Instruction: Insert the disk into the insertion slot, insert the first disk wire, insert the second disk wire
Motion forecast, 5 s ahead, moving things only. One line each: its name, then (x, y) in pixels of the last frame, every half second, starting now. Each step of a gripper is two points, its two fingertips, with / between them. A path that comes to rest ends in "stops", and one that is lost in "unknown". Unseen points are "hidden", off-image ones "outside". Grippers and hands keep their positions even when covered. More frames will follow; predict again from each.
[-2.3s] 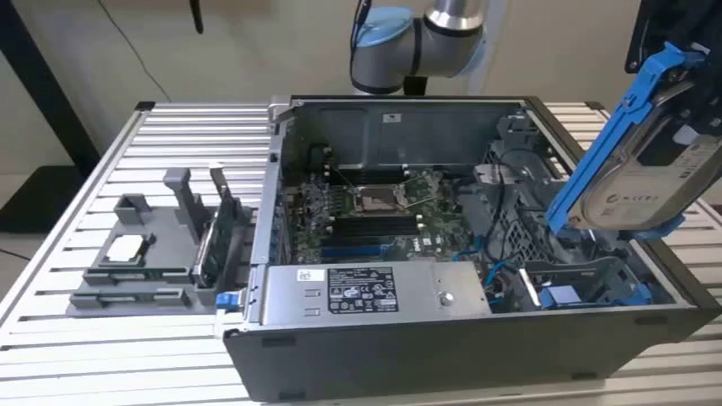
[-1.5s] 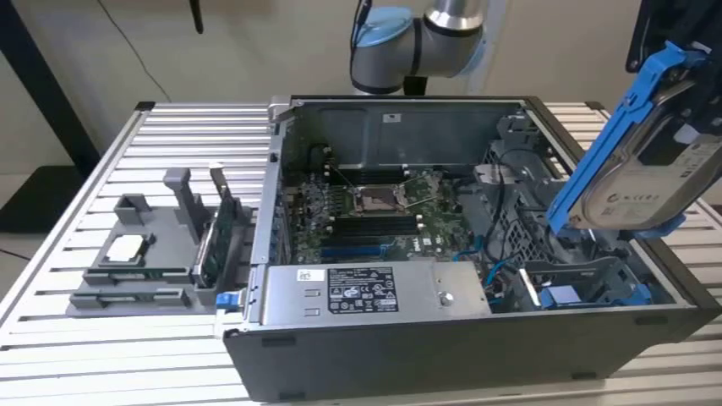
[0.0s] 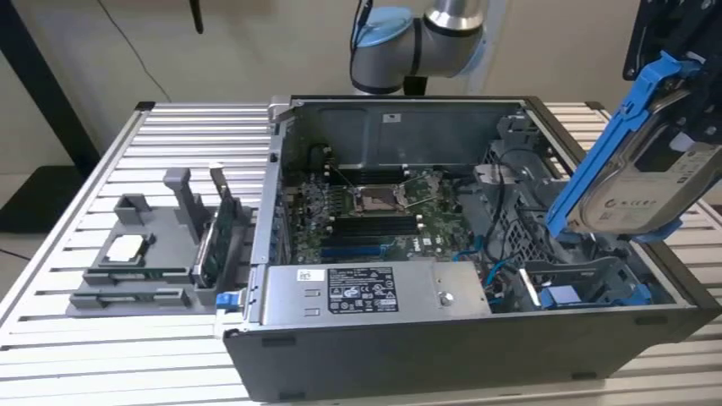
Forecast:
hard disk in blue caddy: (657, 158) (656, 159) (654, 162) (652, 165) (650, 167) (648, 170) (646, 174) (643, 178) (640, 182) (637, 185) (635, 187)
gripper: (628, 148)/(647, 167) (628, 149)/(647, 168) (626, 152)/(645, 170) (624, 155)/(643, 173) (623, 157)/(641, 176) (620, 161)/(638, 179) (618, 165)/(635, 184) (615, 169)/(633, 188) (612, 174)/(629, 192) (610, 178)/(626, 197) (607, 182)/(624, 200)

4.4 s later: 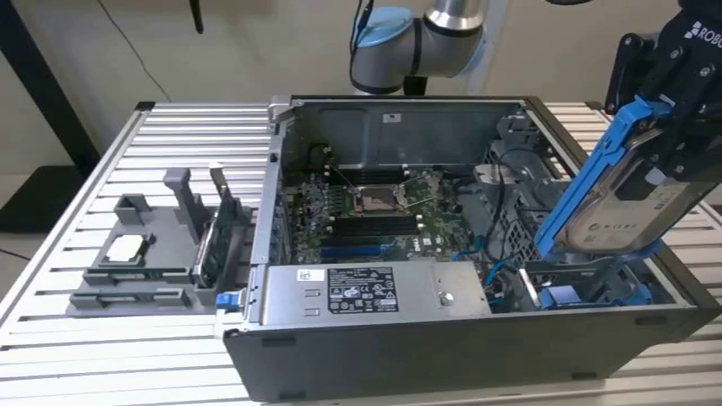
hard disk in blue caddy: (637, 185) (636, 187) (634, 189) (633, 191) (632, 193) (631, 194) (629, 196) (628, 197) (627, 200) (625, 203) (623, 208)
gripper: (610, 177)/(627, 196) (608, 181)/(624, 200) (607, 183)/(623, 201) (606, 183)/(623, 202) (606, 184)/(622, 203) (604, 186)/(620, 205) (603, 189)/(619, 207) (602, 190)/(617, 209) (600, 192)/(616, 211) (598, 195)/(614, 214) (596, 200)/(611, 219)

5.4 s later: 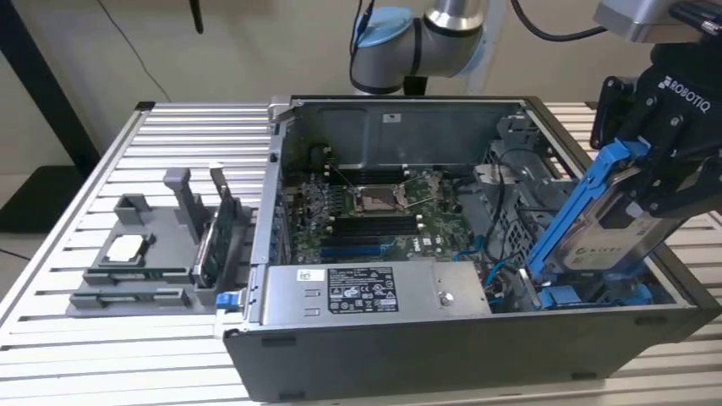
hard disk in blue caddy: (620, 212) (620, 214) (619, 215) (619, 217) (618, 220) (616, 222) (614, 224) (610, 229) (607, 233) (604, 238) (599, 244)
gripper: (596, 205)/(611, 224) (596, 207)/(610, 226) (595, 208)/(610, 227) (596, 209)/(610, 228) (595, 213)/(609, 231) (593, 215)/(607, 234) (592, 216)/(605, 234) (591, 217)/(605, 236) (589, 223)/(602, 242) (584, 229)/(597, 247) (581, 233)/(594, 251)

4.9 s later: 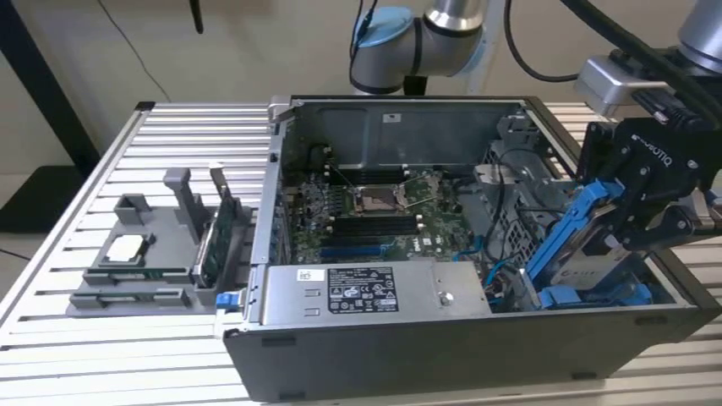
hard disk in blue caddy: (601, 241) (592, 256) (583, 271) (574, 286) stops
gripper: (581, 233)/(594, 251) (581, 233)/(593, 251) (581, 233)/(594, 251) (580, 228)/(597, 253) (582, 225)/(600, 250) (585, 221)/(602, 246) (586, 219)/(604, 244) (587, 218)/(605, 243) (587, 218)/(605, 243) stops

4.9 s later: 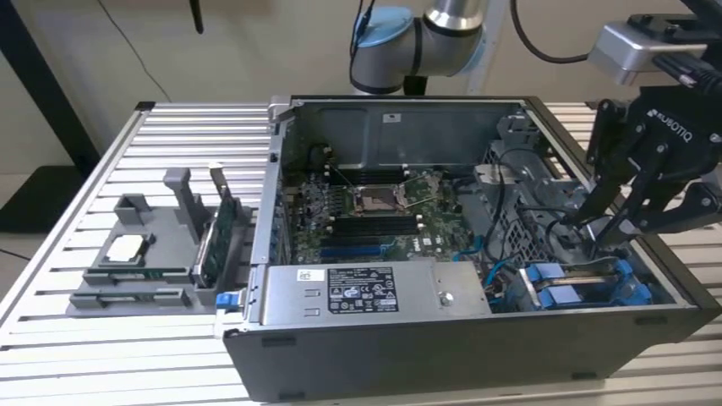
gripper: (589, 215)/(608, 240) (591, 212)/(609, 237) (592, 211)/(610, 236) (591, 210)/(610, 235) (589, 208)/(608, 233) (585, 206)/(603, 230) (582, 203)/(600, 227) (580, 202)/(597, 226) (576, 203)/(592, 227) (572, 205)/(588, 229) (571, 207)/(586, 231)

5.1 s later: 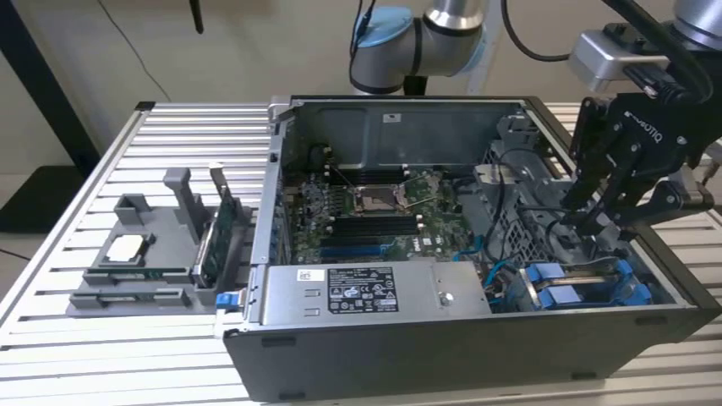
gripper: (571, 207)/(586, 231) (571, 207)/(586, 231) (570, 209)/(585, 233) (569, 210)/(584, 234) (566, 209)/(581, 233) (563, 204)/(576, 228) (563, 206)/(569, 218) (563, 207)/(567, 214) (563, 209)/(566, 216) (564, 213)/(568, 221) (567, 218)/(571, 225)

